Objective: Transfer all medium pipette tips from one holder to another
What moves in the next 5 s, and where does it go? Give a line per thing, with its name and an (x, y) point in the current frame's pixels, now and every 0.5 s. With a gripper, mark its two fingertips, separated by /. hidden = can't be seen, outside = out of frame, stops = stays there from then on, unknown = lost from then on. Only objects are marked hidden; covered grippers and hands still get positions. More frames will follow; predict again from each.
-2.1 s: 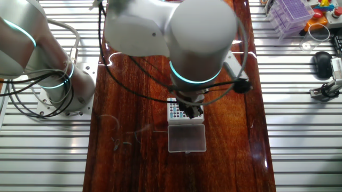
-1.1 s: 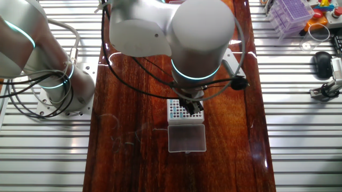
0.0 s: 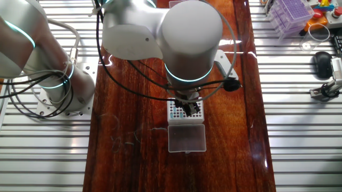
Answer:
blue pipette tip: (187, 113) (188, 111) (187, 105) (189, 86) (191, 67) (189, 62) (183, 45) (179, 28) (178, 24) stops
gripper: (184, 105)/(185, 108) (185, 104)/(186, 105) (185, 97)/(185, 98) (192, 78)/(192, 80) (190, 56)/(191, 57) (190, 55)/(191, 56) (184, 40)/(185, 41) (178, 20)/(179, 21) (177, 17)/(177, 18) (178, 19)/(178, 20) (178, 20)/(178, 21)

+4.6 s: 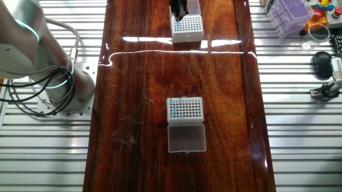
gripper: (178, 19)/(178, 20) (178, 20)/(178, 22) (178, 21)/(179, 22) (179, 21)/(182, 29) (180, 42)/(183, 46) (176, 59)/(180, 64) (178, 62)/(181, 67) (181, 89)/(183, 94) (185, 98)/(188, 103) (181, 95)/(186, 104) (180, 97)/(183, 102)

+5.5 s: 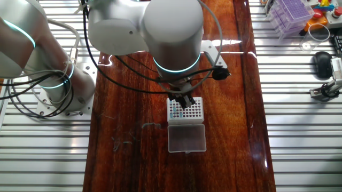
blue pipette tip: hidden hidden hidden (188, 86) (195, 60) (197, 45) (196, 33) (194, 26) (193, 21) (191, 17) (188, 16)
gripper: (180, 98)/(183, 103) (183, 99)/(184, 101) (183, 92)/(184, 94) (189, 79)/(190, 81) (197, 51)/(197, 53) (200, 42)/(200, 43) (198, 33)/(199, 34) (194, 12)/(194, 13) (194, 11)/(194, 12) (194, 9)/(194, 10) (190, 9)/(190, 10)

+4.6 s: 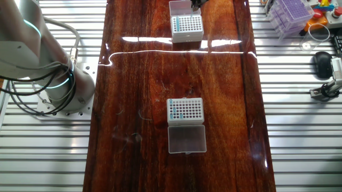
blue pipette tip: (191, 17) (187, 16) (183, 16) (181, 17) (181, 17) (180, 18) (180, 19) (180, 20) hidden hidden hidden
gripper: (194, 9)/(194, 10) (190, 9)/(190, 10) (185, 10)/(186, 11) (182, 11)/(182, 12) (182, 10)/(182, 11) (182, 11)/(182, 12) (182, 15)/(183, 16) (182, 14)/(184, 18) (184, 31)/(184, 31) (184, 42)/(184, 42) (184, 42)/(184, 42)

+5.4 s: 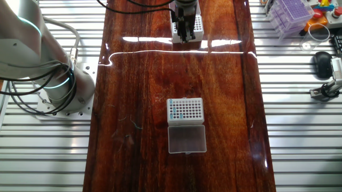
gripper: (184, 43)/(184, 43) (185, 54)/(185, 54) (184, 78)/(184, 78) (178, 102)/(178, 102) (175, 104)/(176, 105) (174, 100)/(177, 105) (174, 98)/(177, 103) (171, 97)/(174, 102) (170, 97)/(172, 102) (171, 98)/(173, 102) (171, 99)/(172, 101)

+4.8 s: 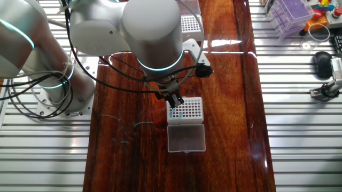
white tip holder with open lid: (185, 124) (188, 126) (190, 128) stops
blue pipette tip: hidden hidden hidden (183, 99) (188, 75) (186, 48) (186, 47) (186, 46) (182, 26) (181, 16) (181, 17)
gripper: (171, 99)/(173, 102) (174, 100)/(175, 101) (182, 97)/(183, 98) (186, 90)/(187, 92) (190, 64)/(191, 66) (188, 42)/(189, 44) (187, 41)/(188, 43) (187, 35)/(188, 36) (183, 11)/(184, 13) (182, 8)/(182, 9) (183, 11)/(183, 12)

